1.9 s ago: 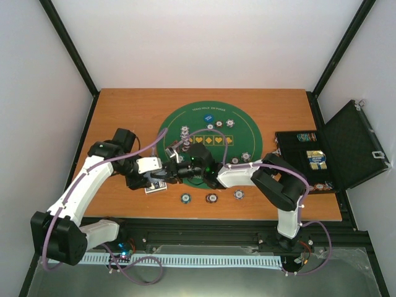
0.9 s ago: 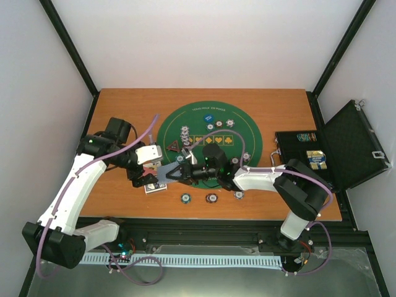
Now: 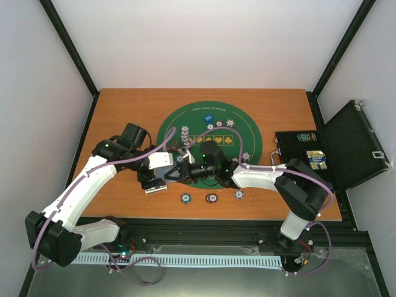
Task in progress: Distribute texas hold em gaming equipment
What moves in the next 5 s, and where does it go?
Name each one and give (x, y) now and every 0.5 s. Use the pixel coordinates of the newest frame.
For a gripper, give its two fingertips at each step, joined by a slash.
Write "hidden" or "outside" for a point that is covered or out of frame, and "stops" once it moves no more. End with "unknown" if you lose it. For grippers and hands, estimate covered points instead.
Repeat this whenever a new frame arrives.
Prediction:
deck of blue-backed cards: (168, 173) (167, 174) (165, 176) (163, 177) (162, 178) (162, 178) (162, 178) (163, 178) (163, 178) (164, 179) (167, 182)
blue-backed playing card: (168, 173) (167, 174) (165, 176) (163, 177) (162, 177) (162, 177) (162, 177) (163, 177) (163, 177) (164, 178) (167, 182)
robot's left gripper: (162, 160)/(165, 184) (165, 166)/(167, 189) (162, 168)/(163, 185) (159, 170)/(161, 186) (159, 170)/(161, 186) (159, 169)/(162, 189) (161, 170)/(164, 190) (161, 173)/(163, 188) (160, 172)/(162, 188) (161, 170)/(163, 189) (161, 172)/(164, 196)
robot's right gripper: (165, 177)/(166, 178) (162, 178)/(163, 179) (160, 177)/(162, 178) (157, 178)/(160, 179) (157, 177)/(159, 180) (160, 178)/(161, 179) (160, 179)/(161, 180) (159, 179)/(160, 180) (159, 179)/(161, 180) (163, 180)/(164, 181) (168, 183)/(169, 185)

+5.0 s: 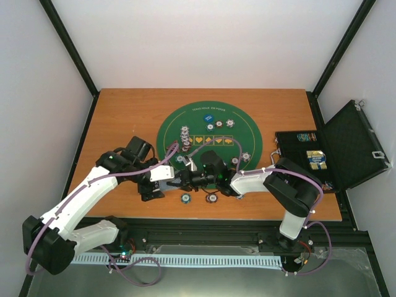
deck of blue-backed cards: (168, 183) (166, 182) (165, 181) (164, 181) (163, 181) (162, 181) (161, 182) (160, 183) (159, 185) (157, 187) (157, 187)
blue-backed playing card: (168, 182) (166, 182) (165, 181) (165, 180) (165, 179) (168, 176) (171, 173) (177, 166) (179, 146) (168, 139) (168, 141)
robot's left gripper: (161, 173)/(164, 197) (164, 174)/(166, 196) (164, 176)/(166, 192) (163, 176)/(165, 191) (161, 174)/(163, 190) (160, 174)/(162, 190) (159, 174)/(161, 190) (158, 176)/(159, 191) (155, 179)/(156, 194) (152, 181)/(153, 197) (151, 182)/(153, 197)
robot's right gripper: (167, 183)/(169, 184) (163, 183)/(165, 184) (162, 183)/(163, 184) (161, 182)/(163, 183) (163, 179)/(167, 182) (167, 178)/(170, 180) (170, 176)/(173, 177) (179, 169)/(179, 169) (181, 144)/(181, 144) (168, 140)/(168, 140) (169, 138)/(175, 140)

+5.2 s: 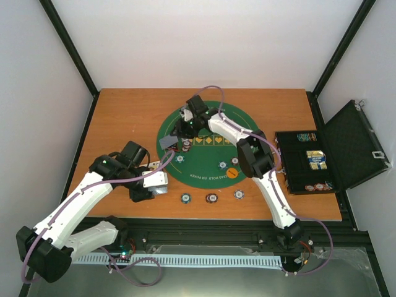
deck of blue-backed cards: (157, 187) (158, 185) (160, 182) (161, 180) (161, 180) stops
blue-backed playing card: (157, 187) (158, 184) (160, 182) (161, 179) (161, 179) (162, 179) (162, 179) (166, 179) (174, 174) (204, 161) (212, 166)
robot's left gripper: (151, 182)/(153, 197) (153, 179)/(155, 194) (154, 177)/(157, 192) (157, 175)/(159, 189) (157, 175)/(159, 189) (157, 175)/(159, 190) (156, 175)/(159, 190) stops
robot's right gripper: (170, 135)/(177, 137) (184, 141)/(192, 143) (185, 172)/(192, 176) (174, 175)/(180, 179) (167, 175)/(173, 180) (157, 176)/(163, 181) (159, 176)/(163, 181) (165, 175)/(169, 179) (175, 173)/(175, 173) (206, 159)/(206, 159) (213, 167)/(213, 167)

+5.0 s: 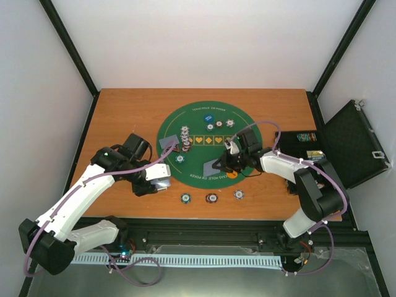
blue-backed playing card: (212, 167) (211, 134) (210, 107) (212, 110) stops
robot's right gripper: (213, 166)/(213, 166) (208, 118)/(208, 119) (210, 106)/(211, 106) (214, 109)/(219, 113) (222, 113)/(232, 118) (193, 168)/(201, 172) (172, 180)/(179, 183) (165, 180)/(170, 183) (158, 180)/(164, 184) (157, 179)/(161, 182) (165, 178)/(168, 180)

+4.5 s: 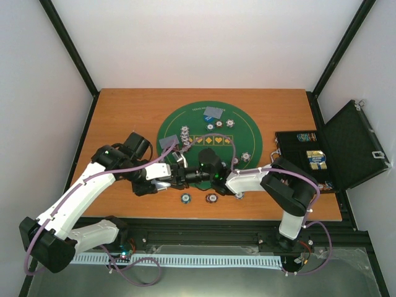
blue-backed playing card: (160, 181) (166, 178) (179, 174) (209, 165) (214, 177) (215, 179) (215, 179) (215, 179) (215, 179) hidden (215, 179)
robot's right gripper: (157, 179)/(161, 182) (165, 178)/(168, 180) (179, 173)/(180, 173) (212, 165)/(212, 165) (215, 176)/(218, 178) (218, 165)/(229, 168) (186, 170)/(195, 173) (167, 180)/(176, 183) (156, 181)/(164, 185) (151, 179)/(157, 184) (157, 179)/(160, 181)

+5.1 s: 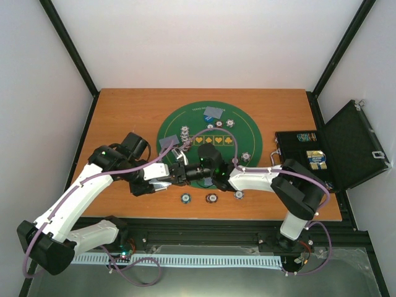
blue-backed playing card: (160, 180) (162, 179) (165, 179) (166, 178) (176, 168) (179, 151) (168, 138) (166, 142) stops
robot's right gripper: (158, 178)/(161, 180) (161, 178)/(163, 179) (164, 178)/(168, 179) (166, 178)/(170, 180) (177, 172)/(178, 172) (183, 142)/(183, 142) (168, 134)/(169, 135) (173, 139)/(180, 142) (186, 170)/(197, 173) (175, 180)/(184, 182) (161, 184)/(169, 186)

